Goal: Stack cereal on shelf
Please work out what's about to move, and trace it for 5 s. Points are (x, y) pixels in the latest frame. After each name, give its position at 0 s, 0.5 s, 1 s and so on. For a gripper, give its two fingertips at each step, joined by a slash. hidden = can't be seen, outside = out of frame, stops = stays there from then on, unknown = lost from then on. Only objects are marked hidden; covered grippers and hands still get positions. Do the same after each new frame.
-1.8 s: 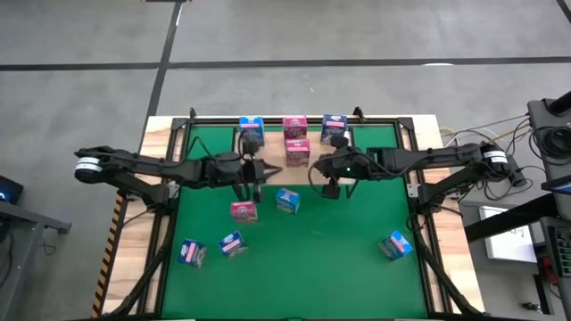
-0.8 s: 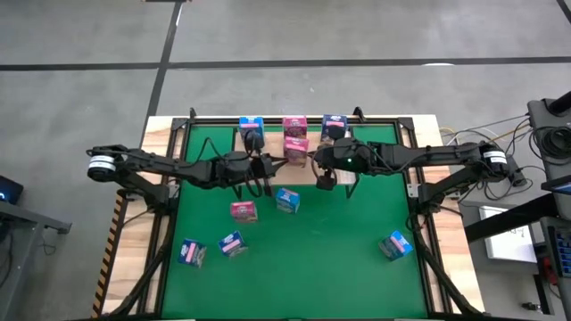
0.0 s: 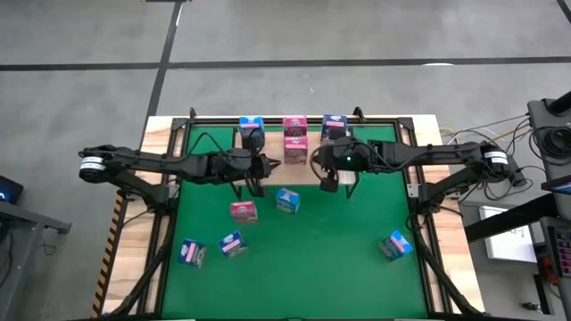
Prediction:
light blue cereal box: (395, 245) (395, 245) (395, 245) (395, 245) (395, 245) (395, 245) hidden hidden hidden (369, 236) (325, 219)
robot's left gripper: (280, 162)/(280, 162) (278, 165)/(278, 165) (272, 178)/(272, 178) (262, 176)/(262, 176) (260, 175)/(260, 175) (260, 175)/(260, 175) (260, 175)/(260, 175) (260, 175)/(260, 175) (260, 175)/(260, 175) (262, 173)/(262, 173) (253, 170)/(253, 170)
robot's right gripper: (310, 159)/(310, 159) (308, 173)/(308, 173) (315, 199)/(315, 199) (334, 217)/(334, 217) (379, 225)/(379, 225) (389, 244)/(399, 237) (393, 252)/(408, 241) (391, 252)/(401, 243) (390, 248)/(396, 243) (370, 244)/(375, 239) (331, 220)/(334, 214)

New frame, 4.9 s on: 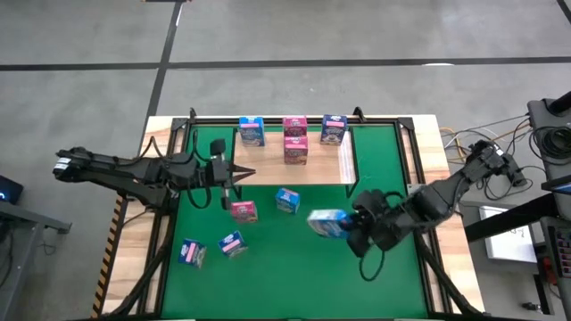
light blue cereal box: (328, 223) (310, 205) (291, 187) (272, 169) (269, 165) (267, 160) (273, 164) stops
robot's left gripper: (255, 170)/(255, 170) (247, 167)/(247, 167) (247, 168)/(247, 168) (247, 168)/(247, 168) (247, 168)/(247, 168) (247, 168)/(247, 168) (247, 168)/(247, 168) (251, 170)/(251, 170) (254, 167)/(254, 168) (251, 153)/(255, 164) (255, 146)/(262, 168)
robot's right gripper: (340, 226)/(343, 220) (308, 187)/(310, 180) (296, 174)/(298, 167) (284, 172)/(286, 165) (276, 168)/(277, 160) (271, 166)/(273, 157) (269, 166)/(271, 152) (275, 165)/(277, 152) (287, 191)/(287, 179) (298, 194)/(298, 182) (308, 195)/(308, 183)

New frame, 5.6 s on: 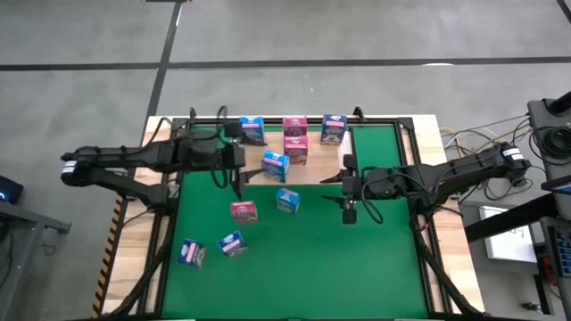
light blue cereal box: (275, 165) (275, 165) (275, 165) (275, 165) (275, 166) (273, 165) (265, 162) (254, 154) (252, 150) stops
robot's left gripper: (268, 145)/(269, 166) (278, 143)/(274, 163) (277, 146)/(273, 165) (280, 150)/(276, 168) (279, 152)/(276, 166) (277, 154)/(275, 165) (268, 155)/(266, 165) (256, 143)/(255, 154) (253, 139)/(254, 149) stops

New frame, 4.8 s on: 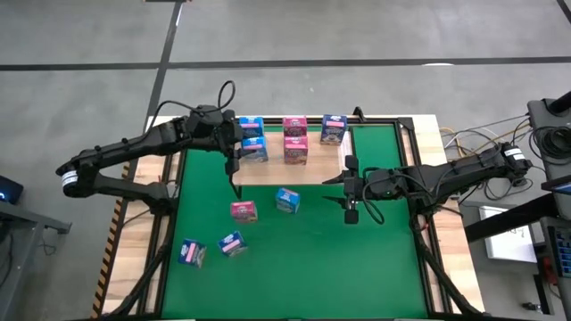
robot's left gripper: (254, 139)/(256, 149) (252, 135)/(255, 148) (251, 128)/(253, 144) (257, 123)/(259, 129) (260, 127)/(260, 129) (260, 128)/(260, 130) (257, 135)/(257, 137) (257, 184)/(257, 184) (255, 195)/(255, 195) stops
robot's right gripper: (321, 196)/(322, 184) (321, 196)/(322, 185) (321, 196)/(322, 185) (321, 196)/(322, 184) (322, 196)/(322, 185) (322, 196)/(322, 184) (322, 201)/(322, 189) (315, 221)/(316, 210) (306, 223)/(308, 213) (308, 228)/(312, 219) (300, 224)/(305, 215)

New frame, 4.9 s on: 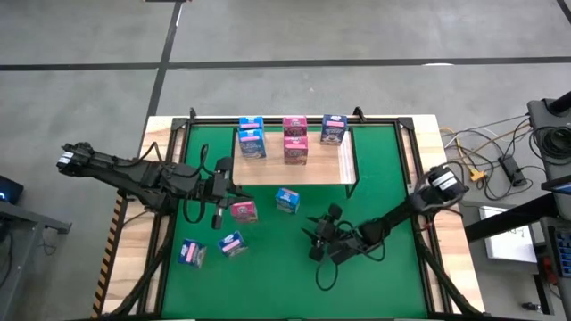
light blue cereal box: (287, 201) (287, 201) (287, 201) (286, 201) (284, 205) (282, 221) (283, 230) stops
robot's right gripper: (302, 228)/(306, 219) (295, 214)/(304, 202) (292, 211)/(301, 199) (287, 209)/(296, 198) (287, 209)/(294, 201) (287, 218)/(291, 211) (292, 241)/(292, 233) (292, 243)/(294, 230) (297, 234)/(298, 224) (284, 230)/(284, 229) (278, 232)/(278, 232)

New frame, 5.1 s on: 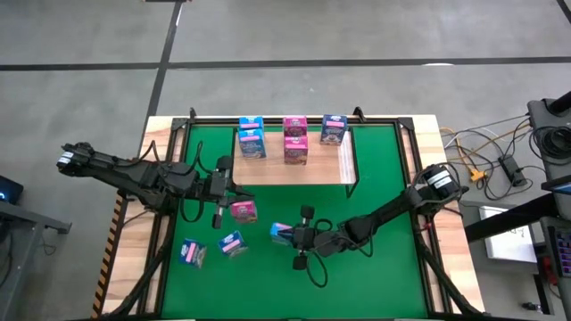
robot's left gripper: (256, 196)/(256, 196) (256, 196)/(256, 196) (257, 196)/(257, 196) (257, 200)/(257, 200) (252, 203)/(252, 204) (243, 200)/(243, 200) (236, 197)/(236, 197) stops
robot's right gripper: (278, 232)/(278, 232) (276, 233)/(276, 232) (273, 233)/(273, 233) (278, 229)/(278, 229) (280, 217)/(280, 217) (276, 210)/(276, 210) (275, 209)/(275, 208) (277, 210)/(277, 206) (280, 233)/(282, 215) stops

